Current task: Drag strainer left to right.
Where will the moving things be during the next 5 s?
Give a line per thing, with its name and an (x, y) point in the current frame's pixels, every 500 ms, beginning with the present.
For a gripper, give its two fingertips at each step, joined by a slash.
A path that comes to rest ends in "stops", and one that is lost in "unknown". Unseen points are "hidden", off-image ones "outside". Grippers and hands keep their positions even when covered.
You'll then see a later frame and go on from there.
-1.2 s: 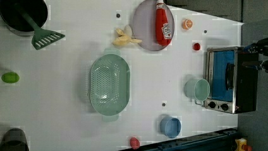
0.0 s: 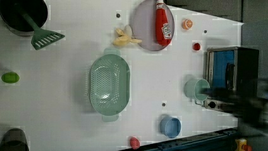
green oval strainer: (110, 85) (110, 85) (110, 85) (111, 85) (116, 86) (122, 83) (135, 82) (146, 79) (157, 79) (167, 79) (176, 79)
black robot gripper: (200, 91)/(217, 108) (135, 93)/(149, 111) (117, 86)/(126, 106) (110, 80)/(116, 100) (116, 79)/(121, 97) (126, 74)/(129, 93) (136, 74)/(139, 93) (148, 72)/(149, 89) (157, 73)/(159, 90) (166, 73)/(168, 90) (175, 74)/(177, 90)

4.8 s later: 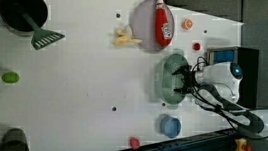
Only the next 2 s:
green oval strainer: (173, 79) (181, 80) (184, 80) stops
black robot gripper: (172, 74)/(173, 90) (180, 74)/(182, 91) (184, 75)/(188, 91) (205, 73)/(212, 91) (240, 68)/(247, 90)

